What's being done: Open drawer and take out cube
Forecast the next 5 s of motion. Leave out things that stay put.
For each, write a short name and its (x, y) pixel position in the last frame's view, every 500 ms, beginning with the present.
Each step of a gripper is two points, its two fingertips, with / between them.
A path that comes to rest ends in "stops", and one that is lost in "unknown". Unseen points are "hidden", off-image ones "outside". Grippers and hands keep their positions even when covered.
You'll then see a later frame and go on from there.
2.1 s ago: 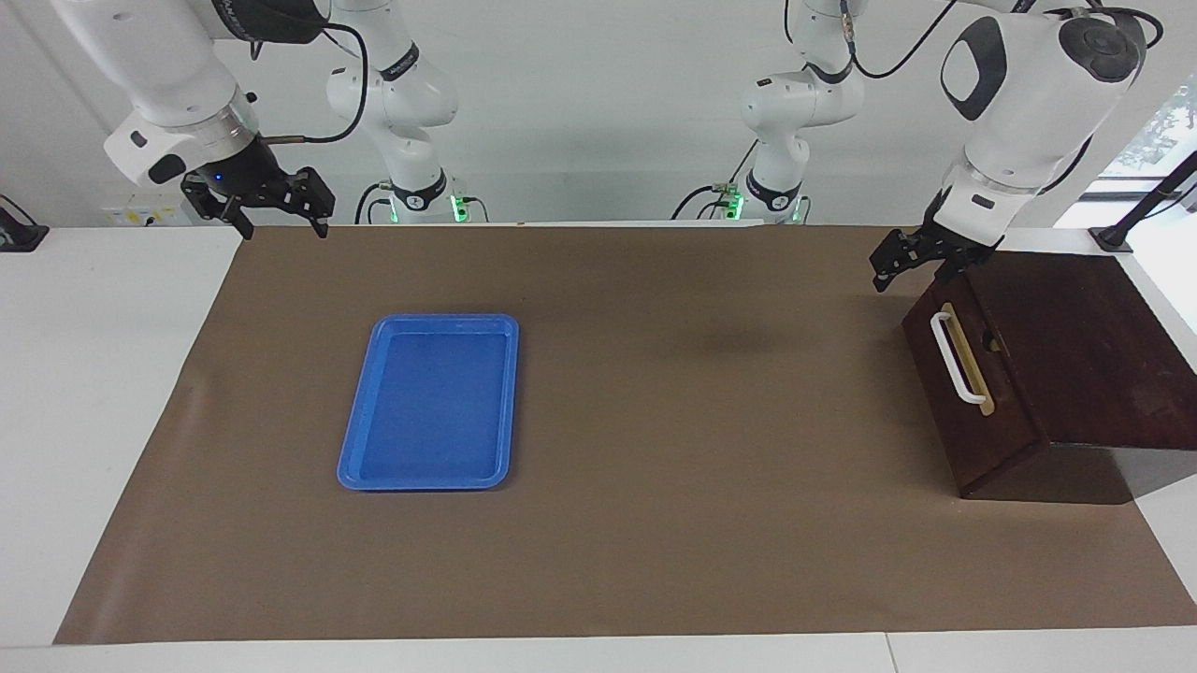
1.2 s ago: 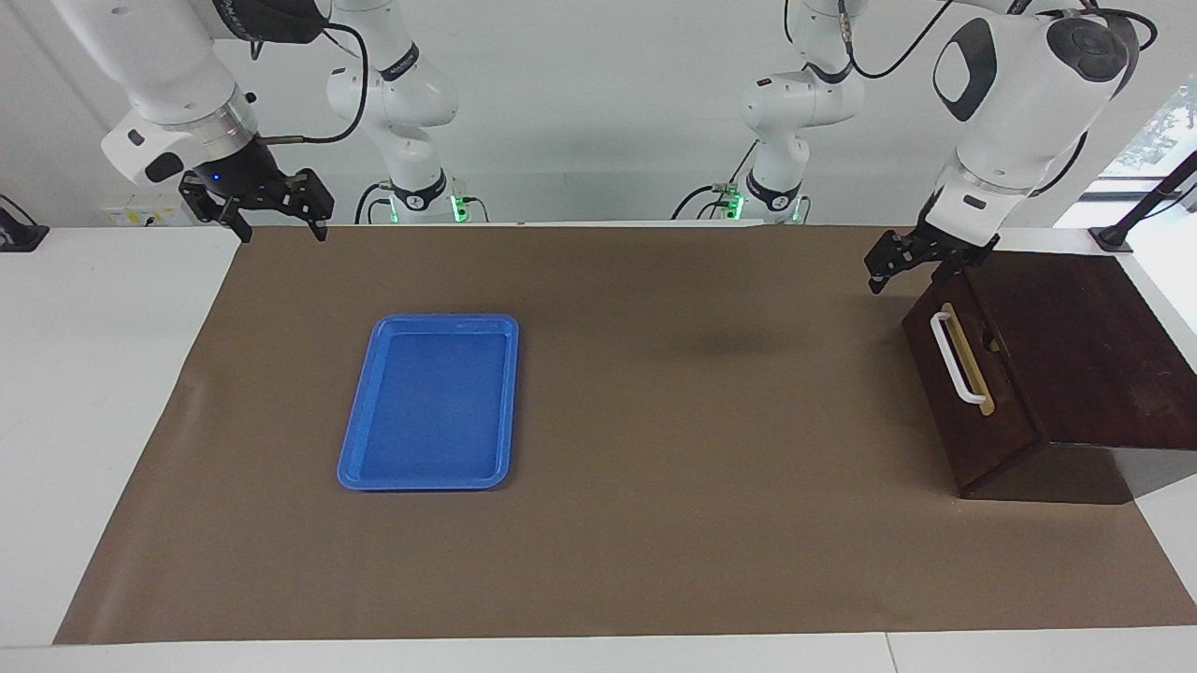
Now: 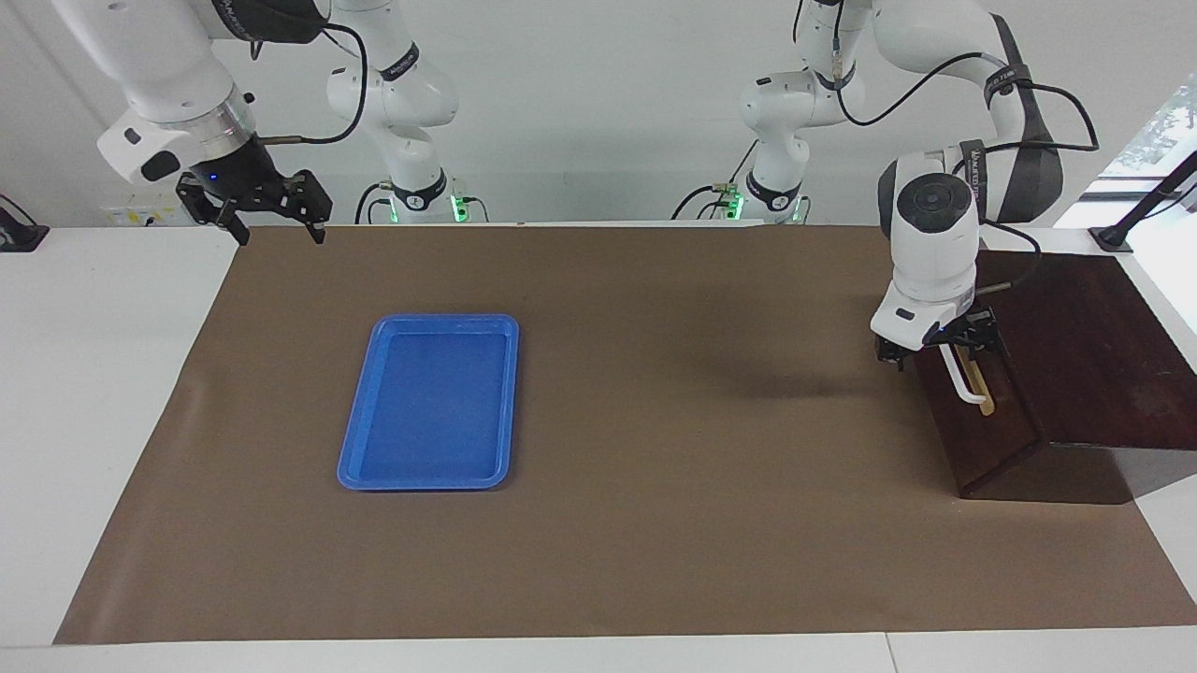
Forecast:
wooden drawer with white handle: (1025, 365) (1025, 365) (1025, 365) (1023, 365) (1013, 365) (995, 365) (962, 363) (950, 363) stops
yellow cube: hidden hidden hidden hidden hidden (981, 355) (949, 355) (937, 353) stops
robot's left gripper: (904, 368)/(968, 357) (906, 372)/(968, 362) (902, 374)/(962, 365) (897, 375)/(956, 366) (881, 375)/(941, 369) (854, 373)/(913, 369) (833, 371)/(891, 369) (823, 368)/(880, 367) (824, 361)/(884, 359) (827, 336)/(890, 330) (905, 339)/(948, 309)
robot's right gripper: (246, 239)/(316, 238) (244, 239)/(315, 238) (241, 239)/(312, 239) (242, 239)/(312, 239) (242, 239)/(312, 239) (242, 240)/(312, 239) (243, 241)/(313, 240) (244, 241)/(313, 240) (248, 241)/(317, 240) (252, 243)/(320, 243) (312, 252)/(365, 264)

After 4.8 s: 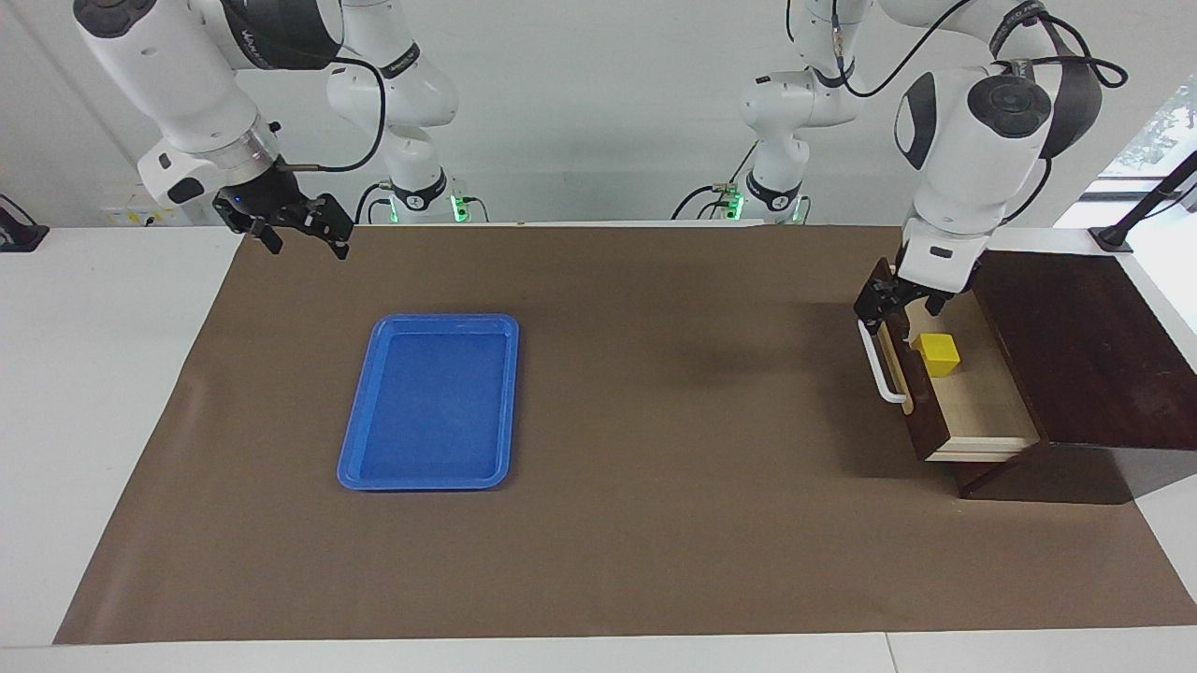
yellow cube: (937, 353) (937, 353) (937, 353) (937, 353) (937, 353) (937, 353) (936, 353) (935, 350) (937, 335) (852, 324) (746, 317)
robot's left gripper: (875, 330)/(931, 311) (946, 352)/(959, 309) (951, 357)/(943, 310) (952, 360)/(940, 314) (957, 364)/(942, 319) (958, 369)/(943, 323) (951, 370)/(936, 328) (944, 367)/(934, 340) (966, 347)/(954, 318) (834, 347)/(823, 317) (751, 331)/(742, 302)
robot's right gripper: (279, 249)/(340, 253) (367, 255)/(408, 277) (460, 265)/(485, 301) (507, 274)/(521, 316) (515, 275)/(528, 318) (517, 274)/(532, 317) (518, 274)/(532, 316) (521, 275)/(536, 317) (522, 277)/(536, 318) (544, 272)/(557, 314) (602, 280)/(609, 323)

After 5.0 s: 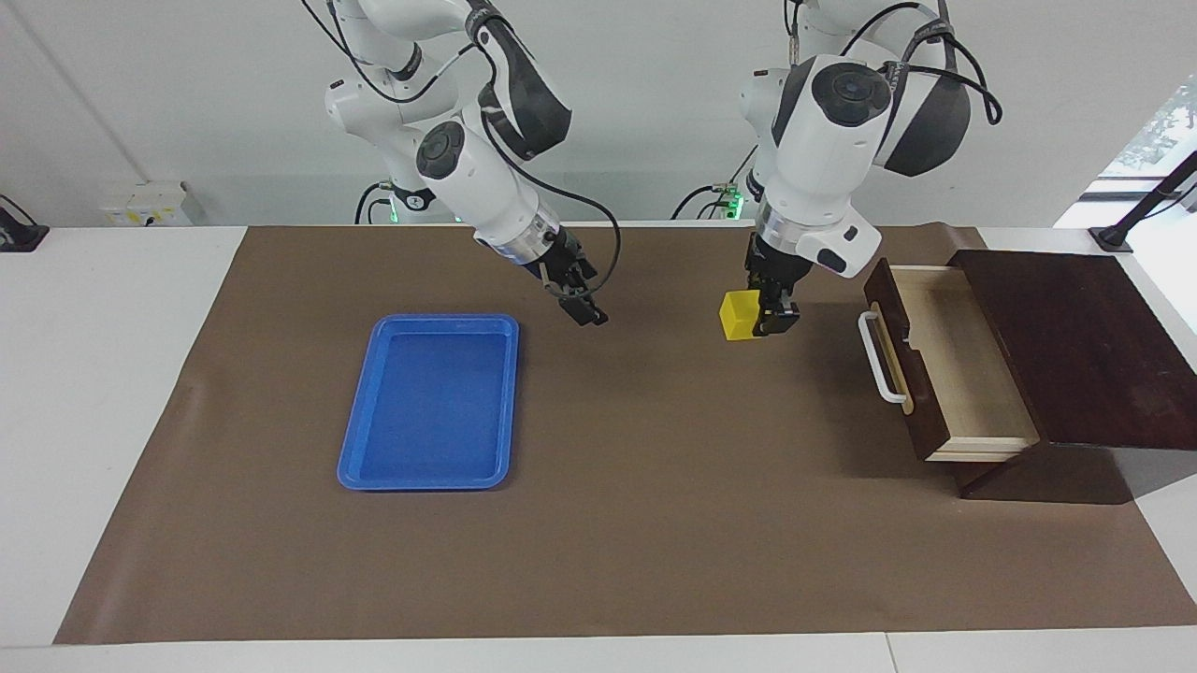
yellow cube: (741, 316) (725, 312) (713, 314) (711, 314) (711, 314) (711, 314) (711, 313) (709, 312) (709, 312) (696, 325) (594, 365)
robot's left gripper: (750, 331)/(741, 301) (738, 333)/(729, 304) (733, 332)/(724, 303) (733, 333)/(724, 304) (733, 333)/(724, 304) (733, 333)/(724, 304) (731, 332)/(723, 303) (731, 332)/(723, 303) (731, 333)/(723, 303) (738, 341)/(724, 292) (785, 355)/(775, 304)
robot's right gripper: (605, 281)/(611, 324) (644, 286)/(649, 333) (672, 287)/(684, 333) (683, 298)/(695, 345) (693, 299)/(704, 347) (700, 293)/(712, 340) (706, 309)/(711, 338) (706, 309)/(711, 338) (706, 309)/(711, 338) (704, 310)/(709, 340) (590, 356)/(586, 391)

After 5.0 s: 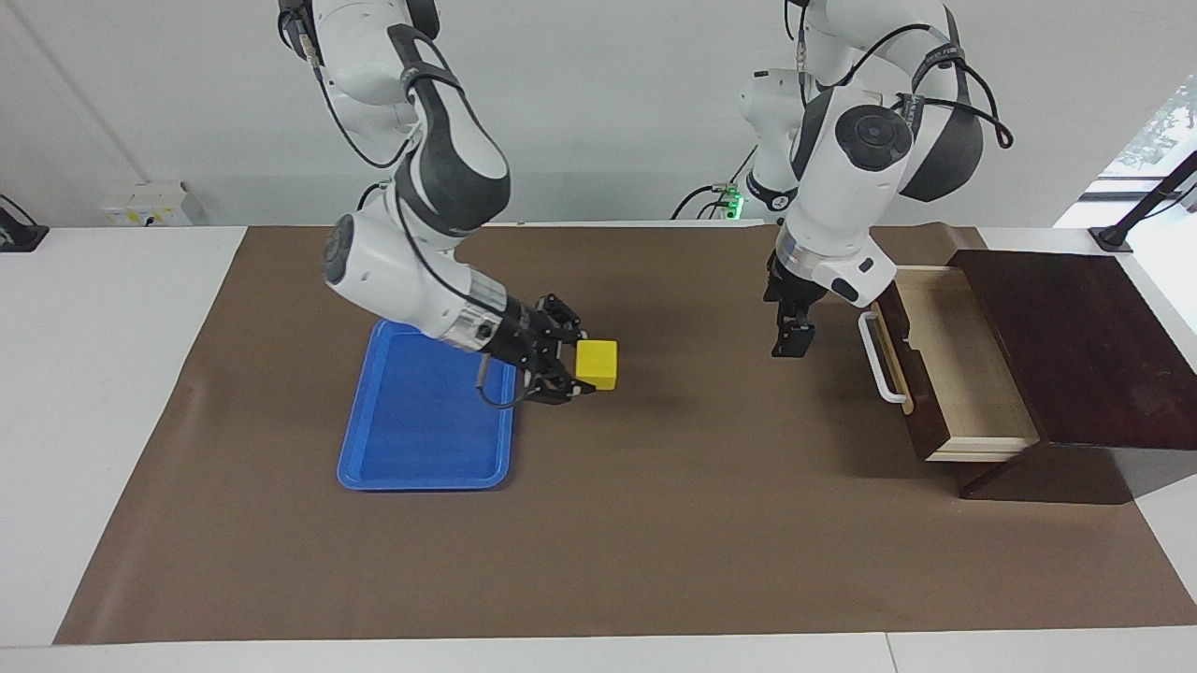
wooden drawer with white handle: (950, 363) (950, 363) (950, 363) (950, 363) (961, 363) (1009, 364) (1023, 365) stops
yellow cube: (597, 365) (526, 384) (482, 393) (455, 400) (461, 411) stops
robot's left gripper: (783, 355)/(773, 304) (834, 370)/(826, 321) (883, 370)/(875, 322) (893, 376)/(884, 331) (903, 374)/(894, 329) (970, 371)/(958, 327) (976, 369)/(964, 326) (980, 367)/(969, 324) (968, 341)/(974, 299) (931, 311)/(979, 290) (892, 299)/(948, 290)
robot's right gripper: (595, 355)/(591, 389) (501, 380)/(495, 414) (482, 385)/(479, 417) (450, 395)/(447, 426) (460, 406)/(460, 434) (467, 410)/(466, 438) (467, 408)/(467, 435) (468, 407)/(468, 434) (464, 397)/(464, 441) (464, 397)/(461, 442) (453, 374)/(451, 423)

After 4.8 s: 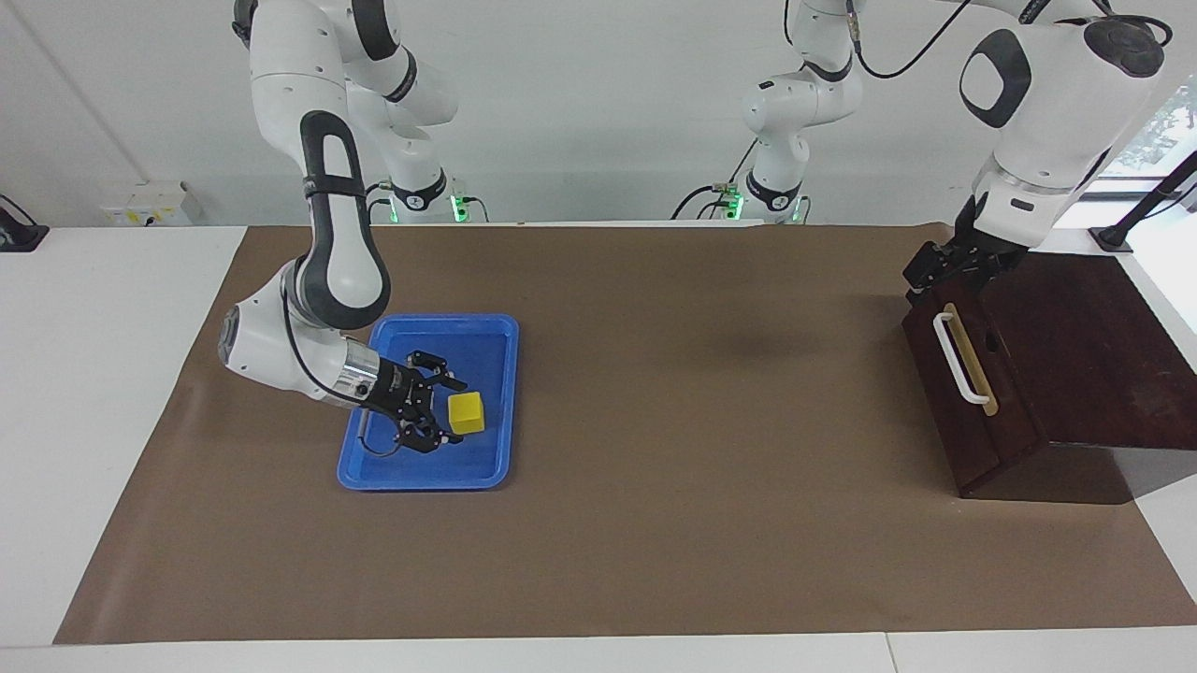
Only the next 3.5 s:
robot's left gripper: (915, 300)/(969, 289) (881, 292)/(938, 284) (890, 289)/(946, 280) (895, 287)/(952, 279) (903, 281)/(960, 273) (897, 272)/(955, 265) (889, 262)/(947, 255) (881, 259)/(940, 254)
robot's right gripper: (463, 391)/(459, 438) (428, 330)/(435, 377) (370, 266)/(404, 298) (298, 240)/(360, 243) (255, 243)/(321, 241) (245, 246)/(312, 244) (245, 234)/(314, 231) (246, 236)/(315, 233)

